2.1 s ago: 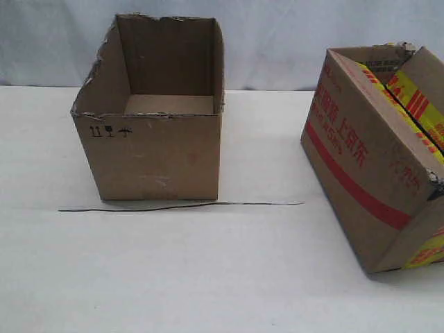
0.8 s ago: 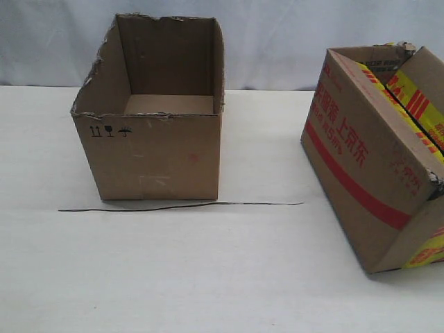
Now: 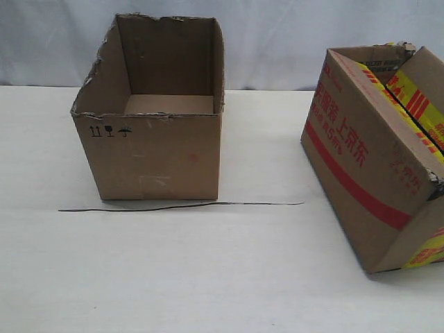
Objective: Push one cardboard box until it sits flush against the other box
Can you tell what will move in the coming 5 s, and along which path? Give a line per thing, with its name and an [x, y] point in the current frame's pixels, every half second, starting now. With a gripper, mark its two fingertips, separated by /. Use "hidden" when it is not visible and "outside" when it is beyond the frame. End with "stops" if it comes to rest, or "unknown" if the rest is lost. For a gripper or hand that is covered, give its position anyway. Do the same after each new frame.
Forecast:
cardboard box with yellow tape: [402, 158] [402, 158] [402, 158] [402, 158] [402, 158] [402, 158] [402, 158] [398, 158] [389, 156] [368, 152] [337, 142]

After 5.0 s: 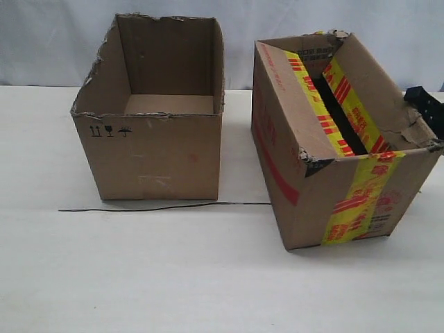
cardboard box with yellow tape: [337, 142] [312, 138] [302, 137] [302, 137] [299, 134] [293, 126] [287, 118] [284, 112] stops
black robot gripper: [406, 95]/[419, 126] [374, 89]/[388, 124] [374, 96]/[391, 134] [395, 111]/[416, 151] [389, 121]/[411, 166] [342, 124]/[359, 179] [295, 127]/[308, 192] [275, 116]/[284, 188] [356, 54]/[352, 89] [404, 50]/[414, 69] outside

